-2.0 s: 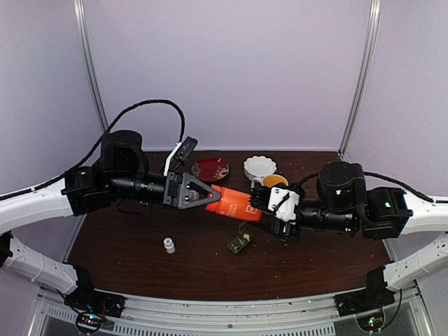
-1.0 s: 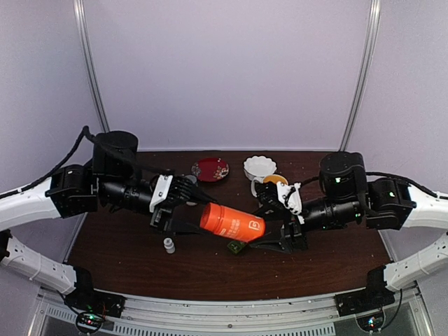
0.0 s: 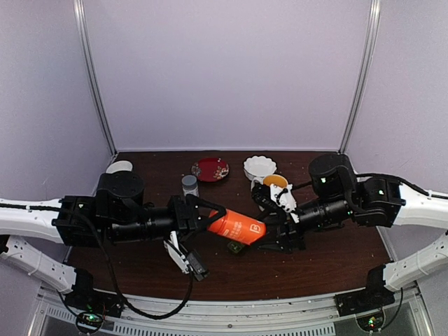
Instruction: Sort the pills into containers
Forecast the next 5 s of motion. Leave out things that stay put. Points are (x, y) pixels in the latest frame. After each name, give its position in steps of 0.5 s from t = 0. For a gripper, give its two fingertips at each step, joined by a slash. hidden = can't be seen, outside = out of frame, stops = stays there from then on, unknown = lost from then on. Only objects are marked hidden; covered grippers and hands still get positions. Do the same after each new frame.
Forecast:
orange pill bottle: (237, 226) (207, 219) (178, 213) (148, 206) (148, 215) (150, 215) (151, 213) (151, 213) (151, 213) hidden hidden
left gripper: (225, 211)/(218, 224) (198, 213)/(196, 220) (171, 214)/(174, 215) (144, 216)/(152, 211) (145, 223)/(155, 217) (150, 222)/(159, 215) (159, 214)/(169, 206) (183, 221)/(195, 212) (217, 244)/(228, 237) (229, 251)/(238, 244) (231, 252)/(240, 244)
right gripper: (251, 246)/(256, 217) (257, 239)/(264, 208) (264, 233)/(272, 198) (270, 226)/(281, 189) (270, 227)/(280, 191) (265, 231)/(276, 196) (255, 228)/(263, 208) (250, 216)/(254, 213) (252, 210)/(255, 206) (250, 213)/(253, 209) (248, 216)/(251, 212)

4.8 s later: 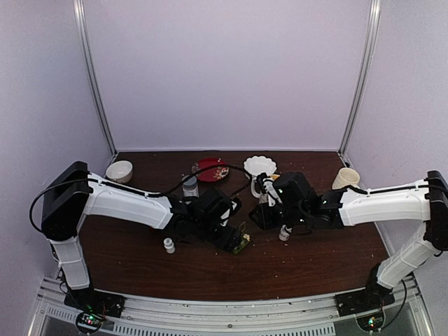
right gripper: (249, 216)/(252, 212) (245, 216)/(248, 212) (239, 218)/(242, 215) (240, 226)/(243, 222) (246, 231)/(248, 227) (245, 227)/(248, 223) (248, 233)/(250, 229) (248, 230)/(250, 226) (249, 225)/(251, 221) (248, 230)/(250, 226) (251, 229)/(253, 225)

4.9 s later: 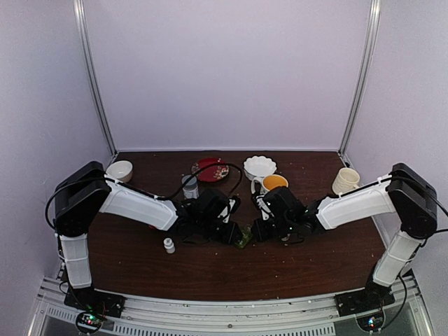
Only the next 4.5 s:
left gripper: (234, 244)/(242, 237) (234, 244)/(242, 237) (234, 244)/(242, 237) (234, 244)/(242, 237) (234, 244)/(242, 237) (214, 212)/(225, 198) (137, 196)/(143, 173) (107, 213)/(112, 191) (102, 214)/(107, 194) (104, 209)/(109, 191)
right gripper: (251, 231)/(253, 227) (251, 218)/(253, 214) (251, 229)/(253, 225) (244, 235)/(247, 231) (251, 235)/(254, 230) (289, 222)/(281, 203) (321, 222)/(313, 195) (336, 209)/(339, 184) (338, 202)/(342, 179) (334, 197)/(338, 176)

